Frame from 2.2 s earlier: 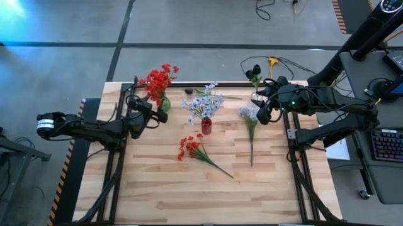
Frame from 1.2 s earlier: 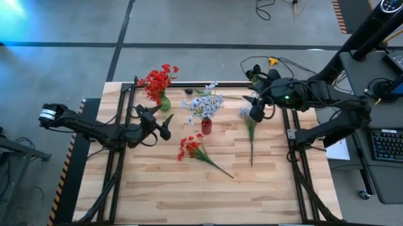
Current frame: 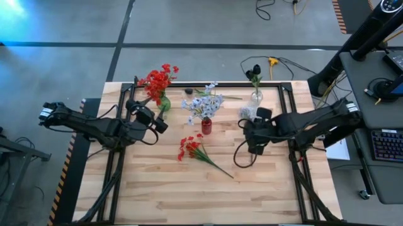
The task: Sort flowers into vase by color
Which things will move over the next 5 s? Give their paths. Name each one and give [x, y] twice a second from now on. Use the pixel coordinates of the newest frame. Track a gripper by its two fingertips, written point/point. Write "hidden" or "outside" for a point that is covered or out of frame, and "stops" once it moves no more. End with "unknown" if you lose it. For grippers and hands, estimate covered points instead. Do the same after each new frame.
robot's right gripper: [249, 133]/[251, 127] [237, 120]/[239, 118] [235, 110]/[235, 110] [232, 107]/[232, 107] [232, 102]/[232, 102] [231, 100]/[232, 100] [231, 101]/[231, 101] [231, 101]/[231, 101] [231, 101]/[231, 101] [232, 104]/[232, 104] [229, 102]/[229, 102]

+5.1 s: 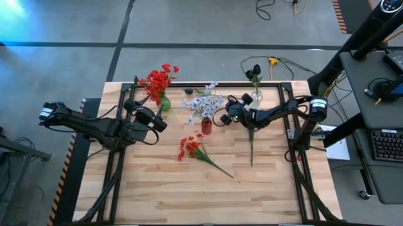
robot's right gripper: [229, 101]/[229, 101] [228, 99]/[228, 99] [228, 101]/[228, 101] [231, 103]/[231, 103] [230, 101]/[230, 101] [231, 98]/[231, 98] [228, 97]/[228, 97] [227, 94]/[227, 94] stops

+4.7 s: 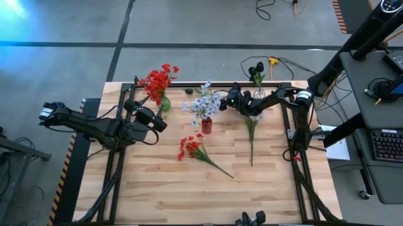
robot's right gripper: [228, 95]/[228, 95] [227, 96]/[227, 96] [227, 98]/[227, 98] [226, 101]/[226, 101] [226, 100]/[226, 100] [226, 103]/[227, 102] [225, 105]/[226, 103] [225, 105]/[227, 103] [227, 105]/[227, 105] stops

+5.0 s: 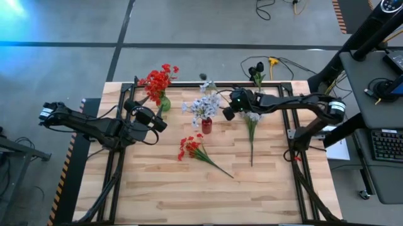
black tulip: [215, 90] [219, 87] [222, 84] [225, 81] [225, 87] [218, 109] [209, 134] [204, 143] stops
robot's left gripper: [151, 96]/[162, 104] [151, 96]/[163, 104] [158, 98]/[169, 108] [177, 117]/[181, 131] [188, 129]/[190, 145] [209, 133]/[213, 150] [217, 134]/[221, 151] [222, 140]/[224, 150] [222, 142]/[222, 142] [215, 139]/[215, 139] [216, 140]/[216, 140]
robot's right gripper: [229, 103]/[229, 103] [236, 104]/[236, 104] [241, 111]/[241, 111] [239, 109]/[239, 109] [239, 106]/[239, 106] [240, 131]/[240, 131] [226, 145]/[226, 145] [217, 150]/[217, 150] [218, 147]/[218, 144] [224, 145]/[225, 135] [213, 151]/[213, 139]

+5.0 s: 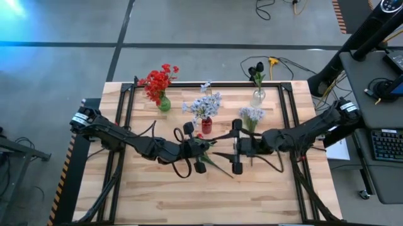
black tulip: [201, 144] [201, 144] [201, 144] [210, 136] [231, 114] [246, 90] [258, 77] [265, 71] [267, 67] stops
robot's left gripper: [216, 140]/[216, 140] [216, 141]/[216, 141] [216, 139]/[216, 139] [212, 134]/[214, 140] [203, 138]/[208, 151] [188, 125]/[195, 138] [177, 117]/[187, 128] [172, 115]/[182, 124] stops
robot's right gripper: [213, 151]/[213, 139] [203, 153]/[203, 140] [201, 142]/[202, 140] [205, 139]/[205, 139] [227, 119]/[227, 119] [241, 91]/[241, 91] [259, 73]/[259, 73] [268, 66]/[268, 66] [269, 60]/[269, 60] stops

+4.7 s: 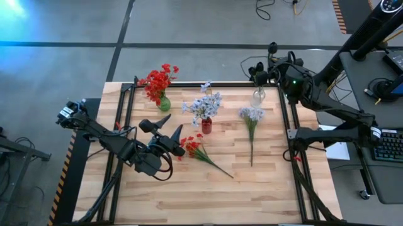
black tulip: [267, 65] [267, 66] [266, 67] [266, 69] [265, 72] [263, 74] stops
robot's left gripper: [172, 115]/[182, 124] [172, 115]/[182, 124] [172, 115]/[181, 124] [172, 115]/[181, 124] [172, 115]/[181, 124] [172, 115]/[181, 124] [185, 124]/[192, 135] [193, 137]/[197, 150] [196, 147]/[198, 160] [179, 142]/[183, 154] [175, 144]/[179, 155]
robot's right gripper: [269, 58]/[269, 58] [268, 61]/[268, 61] [268, 62]/[268, 62] [267, 62]/[268, 62] [265, 63]/[271, 61] [265, 62]/[273, 59] [250, 77]/[255, 72] [242, 100]/[245, 93] [239, 130]/[239, 122] [231, 146]/[232, 138] [217, 160]/[218, 150]

